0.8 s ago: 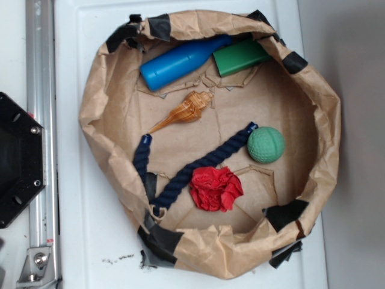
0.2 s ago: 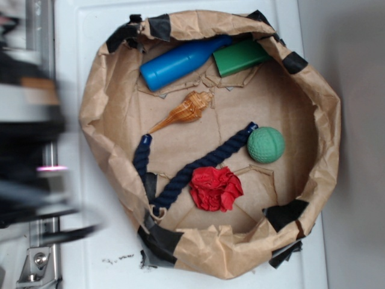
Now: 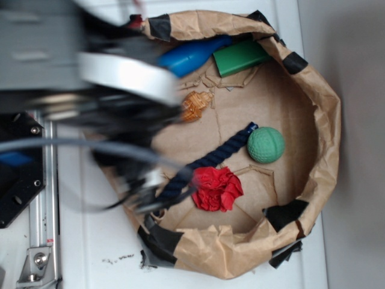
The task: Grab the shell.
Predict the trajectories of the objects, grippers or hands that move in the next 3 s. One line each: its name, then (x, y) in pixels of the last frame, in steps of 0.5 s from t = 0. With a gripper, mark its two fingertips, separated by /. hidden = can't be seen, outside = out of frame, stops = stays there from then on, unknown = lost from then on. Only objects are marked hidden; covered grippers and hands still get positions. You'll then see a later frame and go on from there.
crumpled red paper: (215, 188) (215, 188) (217, 190) (219, 194) (220, 197) stops
black robot gripper: (137, 96)/(123, 144) (176, 92)/(164, 138) (183, 92)/(177, 136) (181, 92)/(179, 136) (181, 98)/(181, 131) (182, 104)/(182, 125) (177, 101)/(176, 125)

